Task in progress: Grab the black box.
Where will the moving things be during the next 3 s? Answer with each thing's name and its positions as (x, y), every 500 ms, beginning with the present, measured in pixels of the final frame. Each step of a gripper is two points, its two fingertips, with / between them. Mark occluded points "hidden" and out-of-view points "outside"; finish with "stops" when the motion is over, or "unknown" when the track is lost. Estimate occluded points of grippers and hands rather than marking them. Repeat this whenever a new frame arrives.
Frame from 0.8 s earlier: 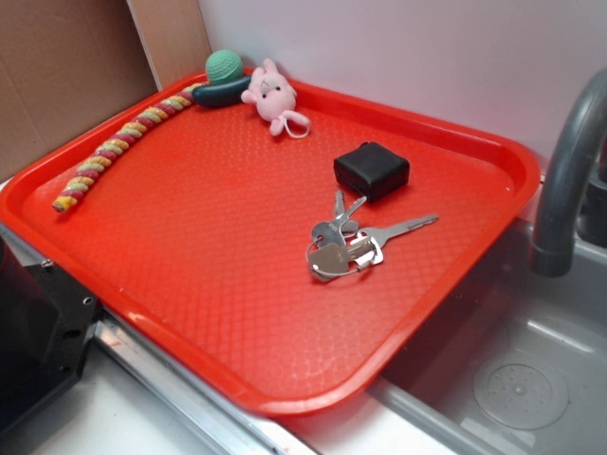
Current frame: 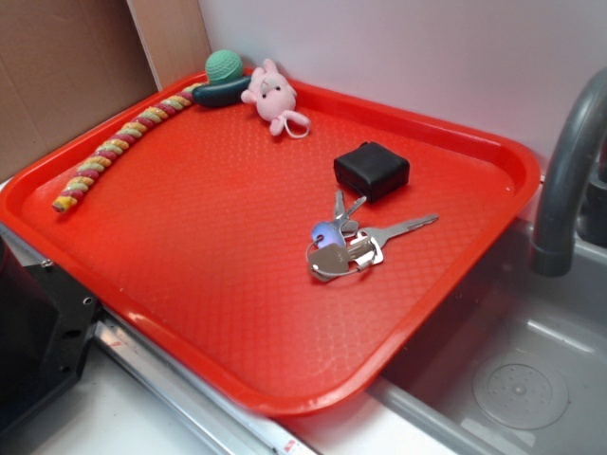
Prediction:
black box: (372, 172) (372, 172) (372, 172) (373, 170) (375, 171) (363, 164) (318, 134)
robot's right gripper: outside outside (181, 73)/(260, 67) (304, 153)/(371, 135) (335, 184)/(403, 166) (340, 197)/(402, 183) (245, 90)/(315, 80)

